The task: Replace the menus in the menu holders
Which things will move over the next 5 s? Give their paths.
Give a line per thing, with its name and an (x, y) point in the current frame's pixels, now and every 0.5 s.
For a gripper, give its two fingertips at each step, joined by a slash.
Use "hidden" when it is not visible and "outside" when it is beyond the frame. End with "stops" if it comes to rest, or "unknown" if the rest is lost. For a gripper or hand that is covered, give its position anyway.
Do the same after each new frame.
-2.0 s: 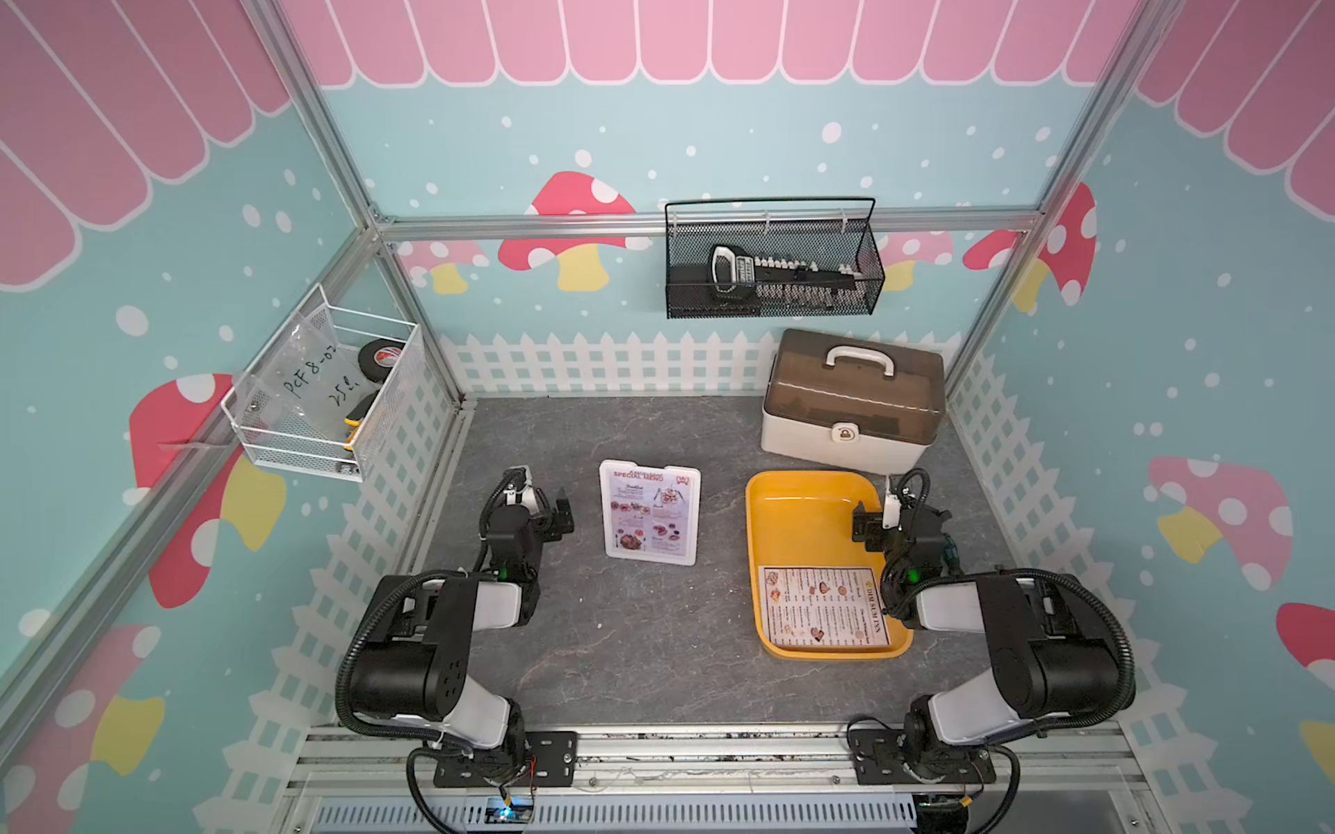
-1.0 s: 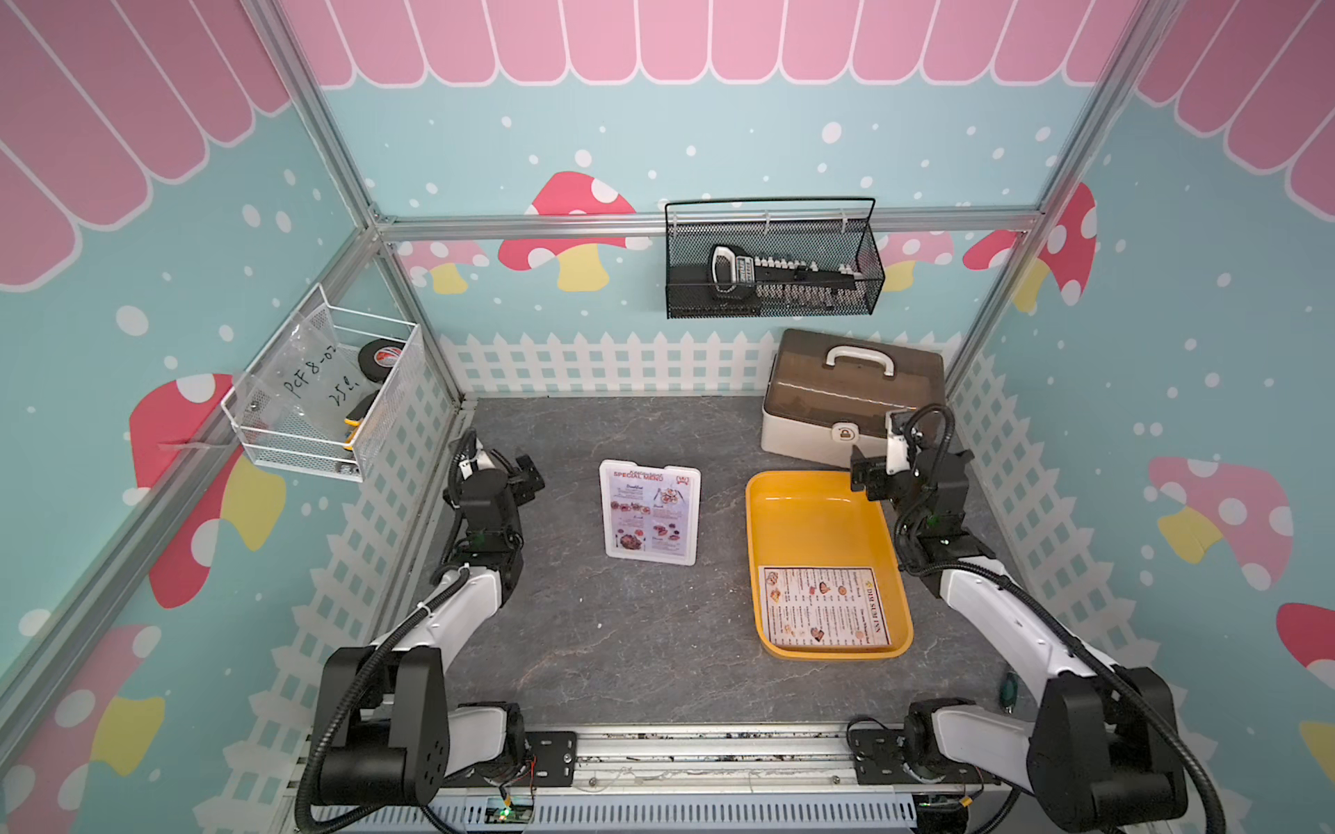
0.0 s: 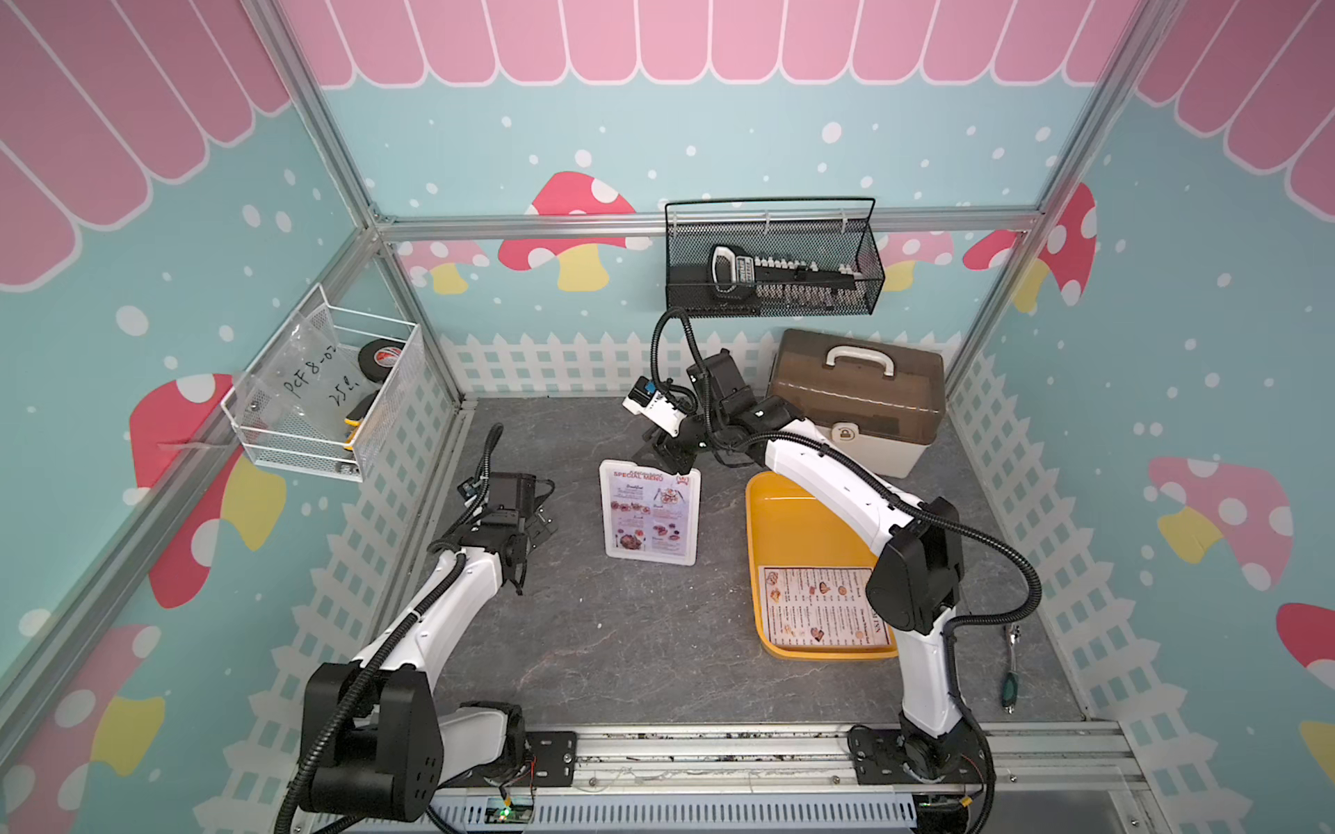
pink picture menu sheet: (649, 513) (649, 513) (648, 513) (647, 515) (647, 514) (648, 494) (651, 444) (651, 433) (653, 478) (649, 481) (633, 491)
robot's left gripper: (493, 552)/(536, 520) (492, 538)/(536, 507) (488, 536)/(532, 505) (486, 528)/(532, 498) (490, 527)/(538, 500) (489, 527)/(537, 500) (512, 487)/(562, 470) (562, 430)/(610, 454) (602, 452)/(636, 480) (620, 462)/(635, 477) (626, 472)/(628, 474)
robot's right gripper: (635, 458)/(645, 440) (640, 461)/(645, 452) (641, 473)/(644, 466) (641, 472)/(642, 470) (639, 472)/(642, 468) (643, 462)/(643, 461) (651, 408)/(652, 407) (664, 422)/(665, 422) (658, 453)/(658, 452) stops

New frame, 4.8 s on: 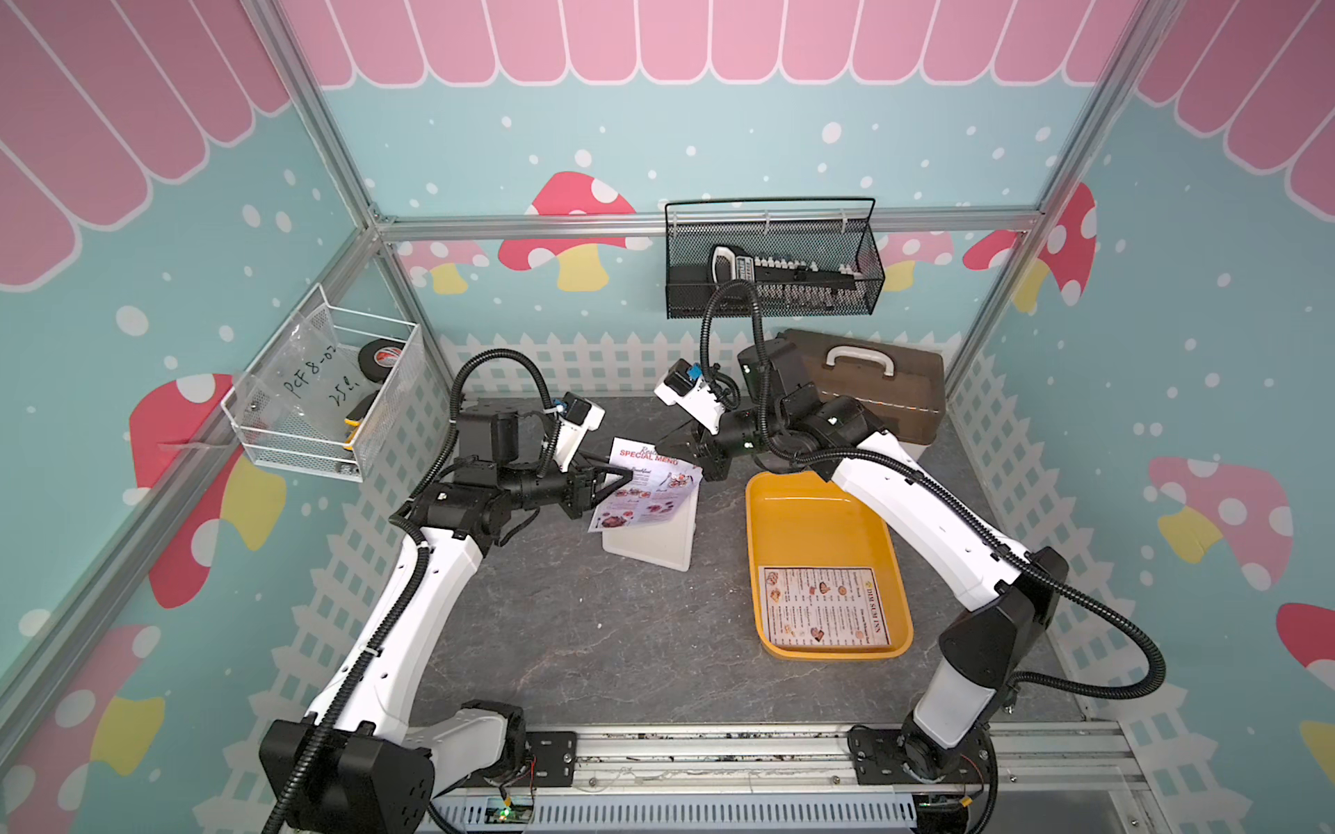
pink picture menu sheet: (645, 486) (610, 501) (572, 523) (541, 549) (536, 558) stops
white menu holder: (649, 513) (649, 513) (649, 513) (649, 513) (649, 513) (649, 513) (653, 511) (670, 502) stops
robot's left gripper: (624, 470)/(631, 476) (604, 470)/(604, 470) (520, 498)/(521, 498) (496, 527)/(501, 525) (460, 530)/(490, 520) (491, 473)/(529, 464) (487, 469)/(525, 460) (493, 459)/(532, 451) (497, 453)/(537, 446) (538, 462)/(578, 461) (639, 602)/(682, 608)
robot's right gripper: (658, 449)/(658, 448) (652, 455)/(663, 431) (667, 424)/(683, 397) (669, 446)/(687, 420) (674, 464)/(696, 435) (673, 489)/(693, 466) (670, 487)/(675, 484) (685, 491)/(692, 490) (674, 486)/(700, 487) (760, 459)/(799, 462) (817, 577)/(858, 583)

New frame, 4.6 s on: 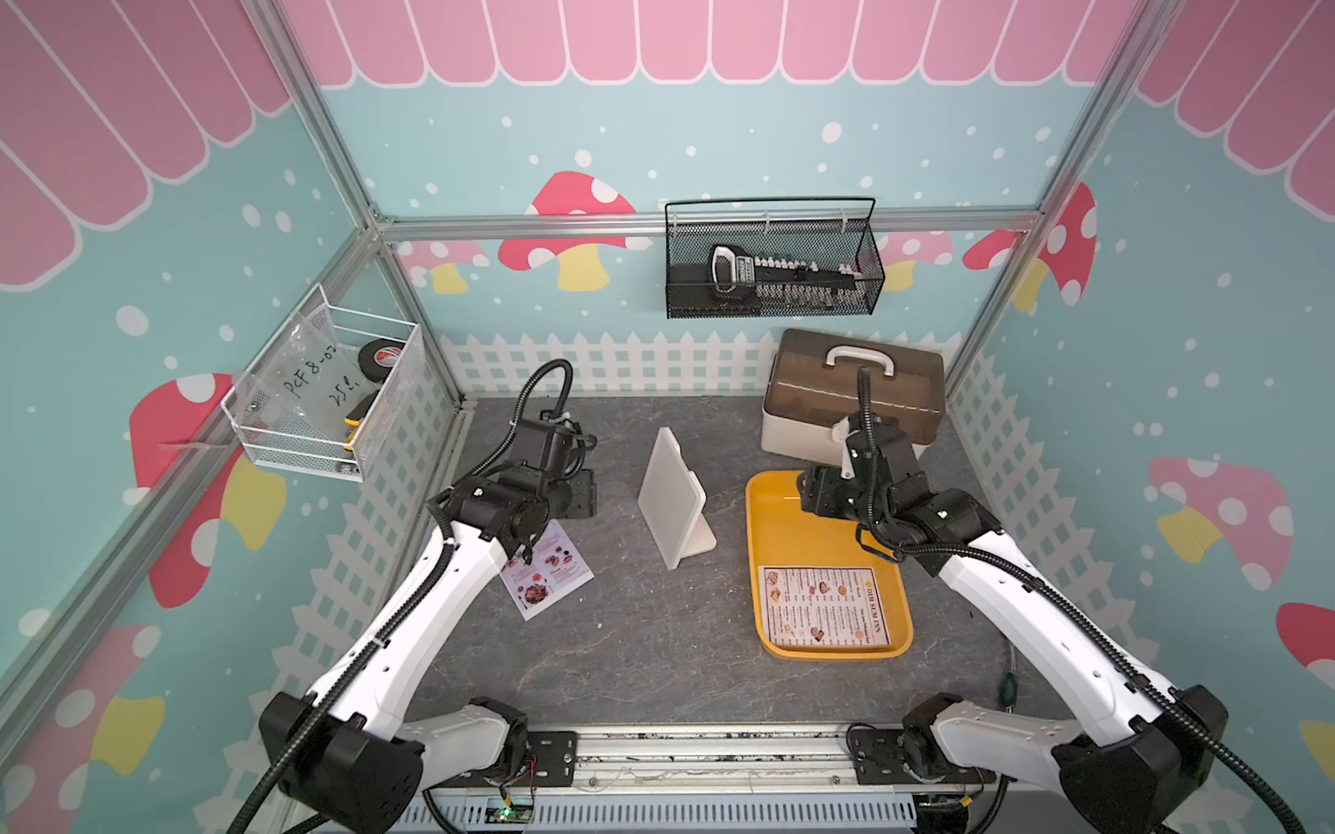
robot's left gripper: (551, 488)/(591, 488) (660, 612)/(712, 622) (731, 587)/(784, 594) (739, 589)/(791, 595) (744, 587)/(794, 593) (751, 589)/(799, 597) (754, 586)/(801, 595) stops
robot's right gripper: (798, 482)/(837, 488) (817, 577)/(861, 584) (821, 582)/(871, 595) (808, 574)/(855, 590) (801, 567)/(849, 583) (815, 578)/(866, 592) (791, 578)/(840, 590) (805, 565)/(854, 585) (812, 570)/(859, 597) (826, 556)/(877, 578) (823, 562)/(872, 585)

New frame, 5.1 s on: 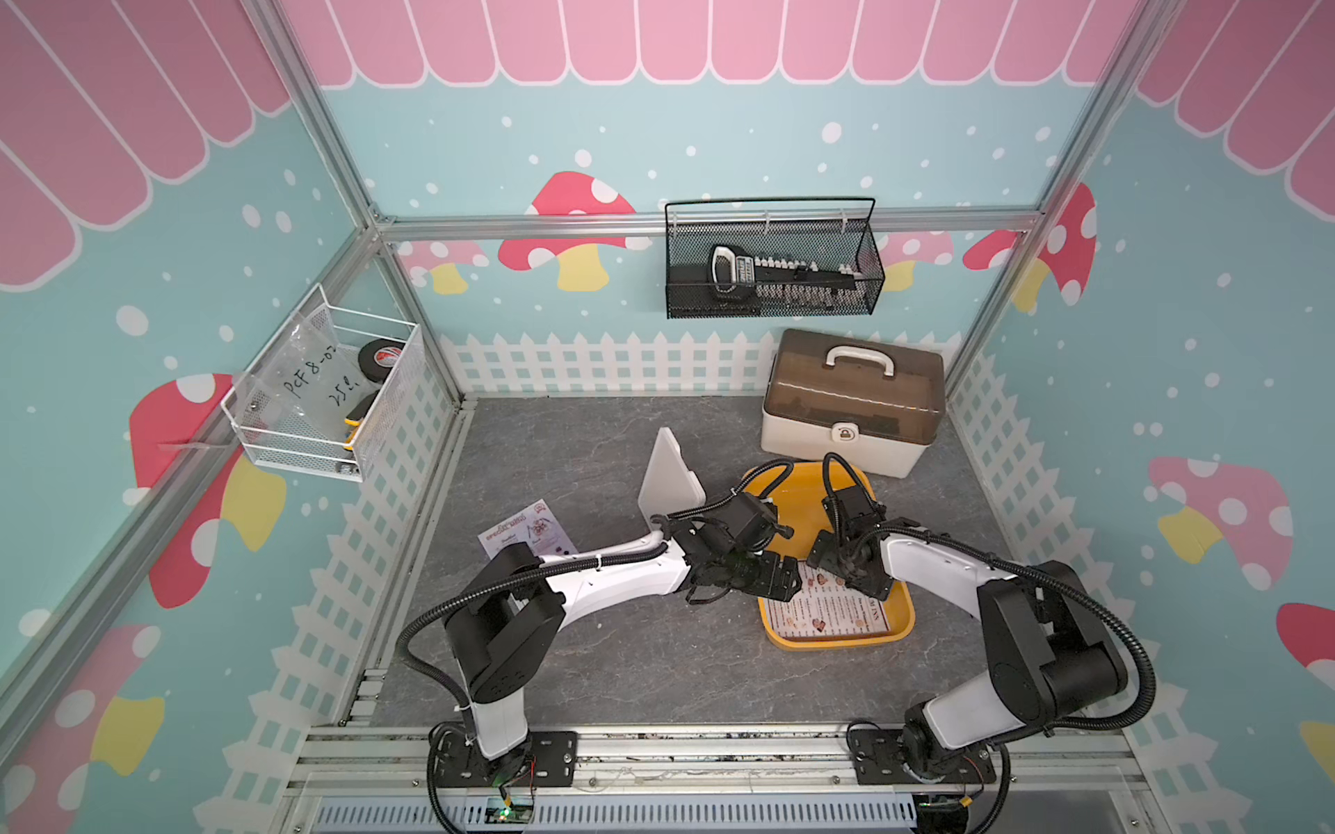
robot's left gripper: (754, 576)/(800, 586) (753, 576)/(798, 585) (753, 576)/(797, 585) (756, 578)/(800, 587) (753, 576)/(797, 584) (750, 565)/(795, 579) (764, 629)/(809, 658) (783, 658)/(829, 688) (766, 626)/(815, 645) (761, 606)/(810, 622) (757, 593)/(803, 606)
robot's right gripper: (819, 560)/(866, 583) (804, 553)/(849, 577) (817, 569)/(866, 592) (808, 569)/(856, 590) (784, 547)/(830, 567) (781, 541)/(820, 541) (784, 556)/(822, 554) (787, 567)/(824, 565) (789, 577)/(826, 577) (783, 589)/(821, 592) (781, 598)/(819, 603)

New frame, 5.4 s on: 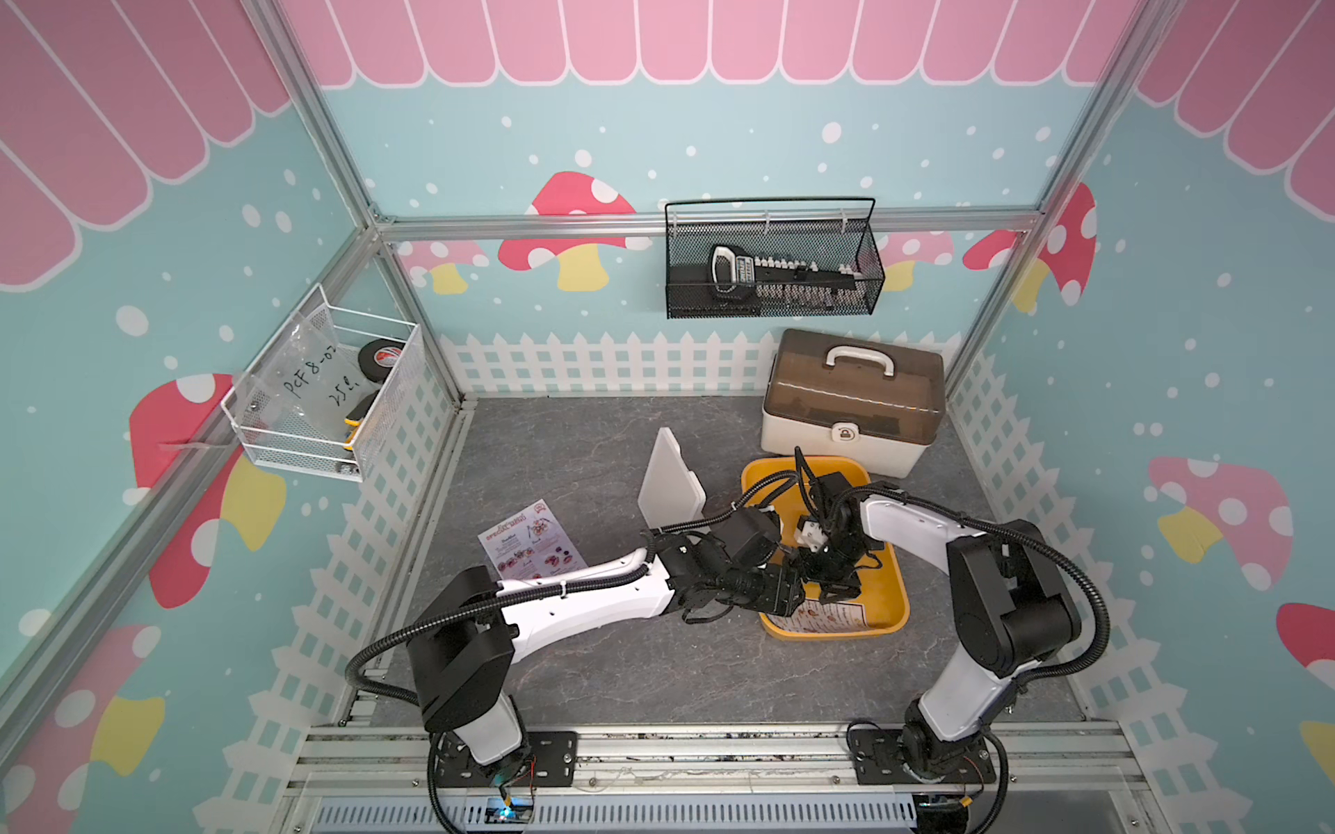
white text menu sheet: (807, 605) (807, 605) (808, 607) (809, 607) (810, 606) (807, 584) (785, 494) (783, 455) stops
robot's left gripper: (766, 591)/(803, 598) (757, 604)/(795, 611) (768, 613)/(791, 616) (765, 611)/(779, 612) (767, 606)/(768, 606) (777, 555)/(778, 555) (782, 460)/(782, 460) (787, 431)/(787, 431) (788, 427)/(789, 426) (767, 435)/(768, 434) (763, 451)/(763, 451)
robot's right gripper: (782, 598)/(820, 603) (782, 598)/(820, 603) (782, 599)/(820, 603) (782, 599)/(820, 603) (782, 597)/(821, 602) (808, 493)/(857, 503) (816, 475)/(837, 510) (810, 440)/(803, 485) (804, 425)/(791, 469) (812, 415)/(801, 447) (808, 415)/(804, 440)

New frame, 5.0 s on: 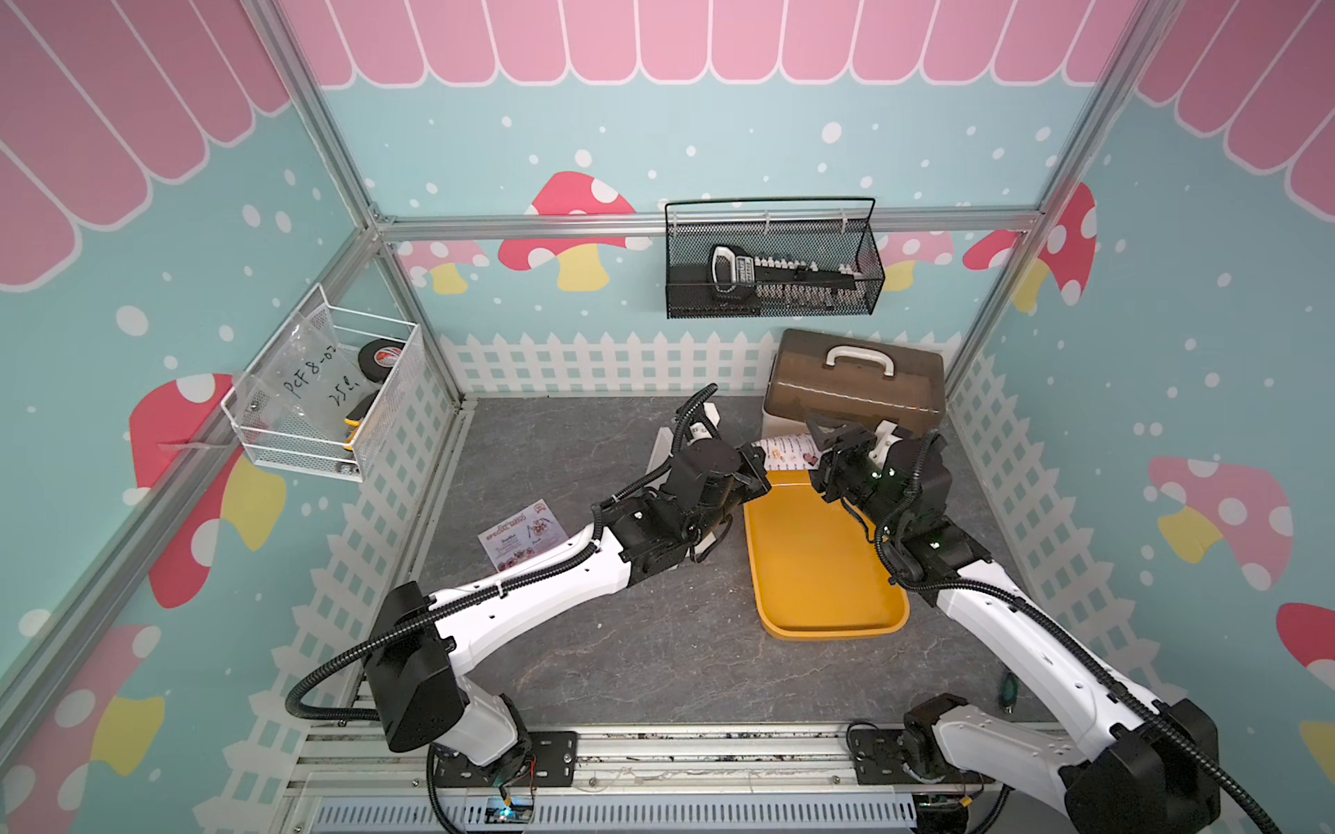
white text menu sheet: (782, 452) (772, 447) (756, 437) (749, 436) (745, 437) (747, 441) (755, 437) (758, 426) (743, 427) (728, 412) (719, 401)
robot's left gripper: (763, 451)/(763, 451) (753, 450)/(753, 449) (747, 443)/(747, 443) (744, 444)/(744, 444) (747, 442)/(747, 442) (750, 446)/(751, 445) (745, 454)/(764, 440) (692, 456)/(730, 438) (572, 480)/(610, 458) (583, 493)/(620, 472) (581, 495)/(617, 474)
robot's right gripper: (808, 415)/(804, 440) (792, 421)/(791, 444) (781, 431)/(782, 453) (785, 425)/(784, 454) (779, 428)/(778, 448) (780, 434)/(779, 440) (783, 430)/(783, 430) (783, 382)/(784, 382) (742, 429)/(743, 429) (723, 418)/(723, 418) (714, 409)/(715, 408)

